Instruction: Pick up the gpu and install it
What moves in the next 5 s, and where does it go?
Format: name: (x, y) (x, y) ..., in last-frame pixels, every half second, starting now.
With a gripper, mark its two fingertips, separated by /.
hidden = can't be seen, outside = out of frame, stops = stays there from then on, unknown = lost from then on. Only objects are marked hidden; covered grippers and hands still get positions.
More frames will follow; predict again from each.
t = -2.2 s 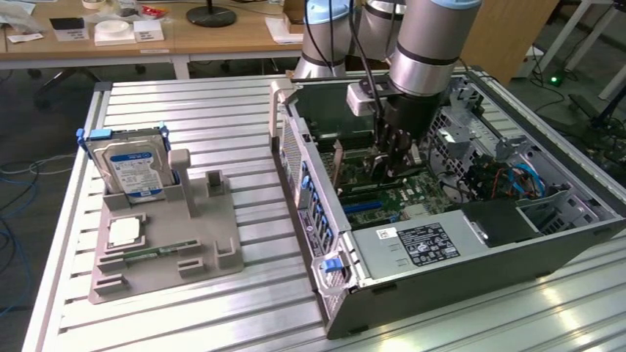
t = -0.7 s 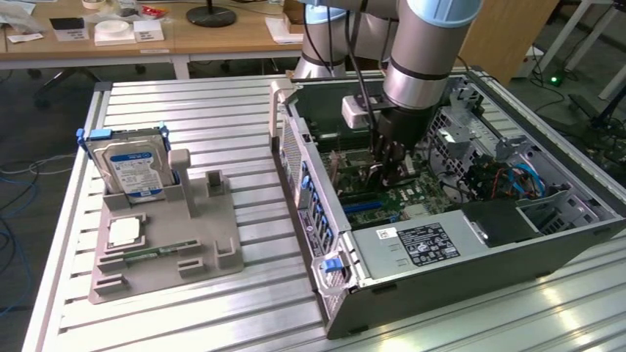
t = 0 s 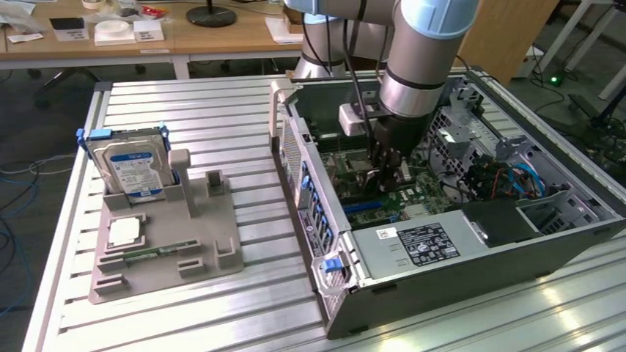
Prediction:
gripper: (374, 187)/(378, 195) (372, 190)/(376, 198) (370, 193)/(374, 201) (369, 195)/(372, 203) (368, 195)/(371, 203) stops

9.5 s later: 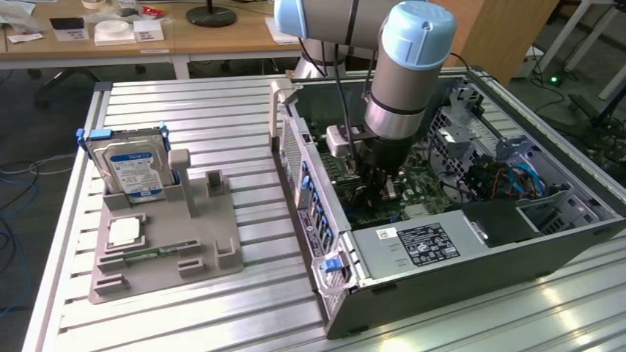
gripper: (362, 201)/(366, 210) (362, 203)/(365, 211) (362, 203)/(365, 211) (362, 203)/(365, 211) (361, 203)/(365, 211) (361, 200)/(366, 212) (364, 193)/(369, 204) (367, 185)/(372, 196) (370, 176)/(375, 188) (371, 179)/(374, 184) (372, 181)/(372, 181)

